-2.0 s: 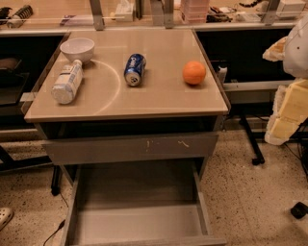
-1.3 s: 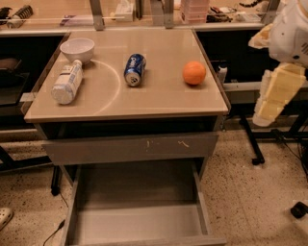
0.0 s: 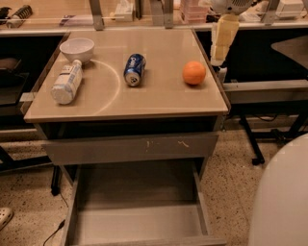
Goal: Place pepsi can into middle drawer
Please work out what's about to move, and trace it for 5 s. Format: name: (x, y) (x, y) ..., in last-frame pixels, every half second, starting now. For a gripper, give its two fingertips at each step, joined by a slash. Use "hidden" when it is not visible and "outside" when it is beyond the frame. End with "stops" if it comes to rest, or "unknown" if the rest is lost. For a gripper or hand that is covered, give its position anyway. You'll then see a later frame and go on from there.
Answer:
robot gripper with yellow fingers: (216, 64)/(214, 58) (210, 63)/(208, 57) (192, 64)/(189, 57) (177, 66)/(175, 57) (167, 69)/(166, 61) (155, 74)/(153, 65) (144, 78)/(143, 68) (143, 80)/(142, 69) (140, 81)/(139, 70) (137, 83)/(136, 71) (135, 85)/(134, 73)

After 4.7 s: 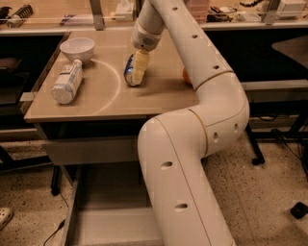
blue pepsi can: (135, 70) (135, 70) (135, 70) (135, 70) (135, 70) (135, 70) (135, 70) (135, 70) (135, 70) (136, 66) (140, 61)
robot gripper with yellow fingers: (136, 84)/(135, 72) (135, 85)/(134, 73) (138, 86)/(136, 74) (141, 87)/(139, 74) (140, 87)/(138, 74) (138, 87)/(137, 73) (137, 86)/(135, 74) (136, 85)/(135, 76) (136, 84)/(135, 76) (136, 81)/(134, 74) (141, 76)/(138, 69)

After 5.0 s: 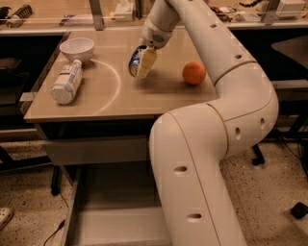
blue pepsi can: (140, 61) (141, 62) (142, 66) (143, 72) (143, 79) (147, 87) (150, 96) (148, 122) (151, 136) (155, 156) (157, 171)
robot gripper with yellow fingers: (141, 76)/(138, 69) (141, 77)/(139, 70) (141, 81)/(139, 74) (141, 88)/(139, 80) (141, 94)/(139, 86) (143, 103)/(141, 95) (146, 112)/(144, 103) (145, 137)/(143, 127) (147, 152)/(145, 142) (149, 171)/(147, 161) (150, 187)/(148, 175)

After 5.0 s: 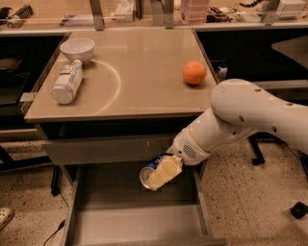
blue pepsi can: (157, 171) (154, 182) (152, 188) (151, 193) (149, 193) (146, 189) (145, 186) (143, 188) (138, 192) (134, 194) (132, 196)
robot gripper with yellow fingers: (150, 187)/(148, 175) (147, 196)/(145, 185) (143, 201)/(142, 191) (143, 205)/(142, 194) (140, 204)/(139, 194) (136, 199)/(136, 190) (135, 196)/(135, 187) (134, 197)/(133, 189) (129, 201)/(129, 192) (125, 203)/(126, 194) (124, 204)/(125, 195)

